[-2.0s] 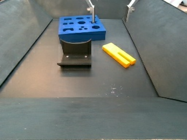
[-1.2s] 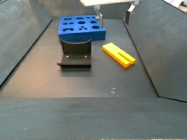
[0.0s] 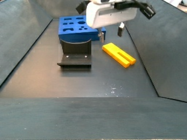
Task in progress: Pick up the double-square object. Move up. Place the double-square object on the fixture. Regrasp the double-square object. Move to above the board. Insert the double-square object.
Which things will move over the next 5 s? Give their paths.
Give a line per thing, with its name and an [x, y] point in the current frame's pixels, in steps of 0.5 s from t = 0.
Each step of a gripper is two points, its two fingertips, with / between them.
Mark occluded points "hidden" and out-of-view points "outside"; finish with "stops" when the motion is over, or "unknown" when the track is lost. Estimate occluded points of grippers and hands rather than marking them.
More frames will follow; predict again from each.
yellow double-square object: [118, 55] [118, 55] [118, 55] [119, 55] [118, 54] [119, 50] [121, 45] [122, 38] [125, 27] [125, 19] [118, 17]
gripper: [103, 41]/[118, 36] [103, 48]/[117, 43] [103, 52]/[117, 46] [107, 49]/[113, 47] [107, 48]/[113, 46] [107, 47]/[114, 45] [107, 40]/[114, 38] [108, 33]/[115, 31] [109, 23]/[116, 21] [110, 10]/[118, 9] [103, 11]/[114, 11]

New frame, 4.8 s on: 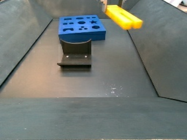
yellow double-square object: [122, 17] [111, 18] [100, 20] [93, 21] [88, 22] [85, 22] [82, 24] [79, 26] [78, 37] [78, 44] [78, 45]
gripper: [107, 10]/[116, 10] [99, 11]/[110, 12] [91, 12]/[102, 13] [86, 12]/[96, 12] [82, 10]/[92, 11] [78, 9]/[89, 9] [76, 8]/[86, 7] [72, 9]/[83, 9] [72, 23]/[82, 23] [73, 31]/[82, 31] [67, 31]/[88, 31]

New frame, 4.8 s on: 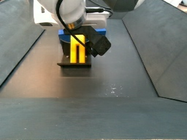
gripper: [73, 31]/[82, 31] [65, 24]/[87, 24] [63, 10]/[86, 10] outside outside outside outside outside outside outside [61, 4]/[86, 2]

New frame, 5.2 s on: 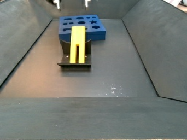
yellow double-square object: [78, 45] [78, 45] [78, 45] [75, 40] [74, 23] [75, 9] [82, 0] [95, 0] hidden hidden hidden
gripper: [62, 10]/[86, 8] [63, 23]/[85, 22] [65, 34]/[86, 33] [71, 30]/[81, 30] [69, 12]/[81, 14] outside outside outside outside outside outside

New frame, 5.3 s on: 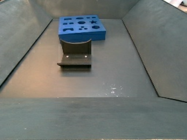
yellow double-square object: hidden [88, 0] [85, 0] [79, 0] [75, 0] [71, 1] [68, 2] [65, 2] [65, 4] [66, 6] [67, 8]

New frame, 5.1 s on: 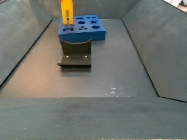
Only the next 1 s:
yellow double-square object: [67, 9] [67, 13] [68, 17]
gripper: outside [63, 5]/[71, 5] [63, 10]/[71, 10]

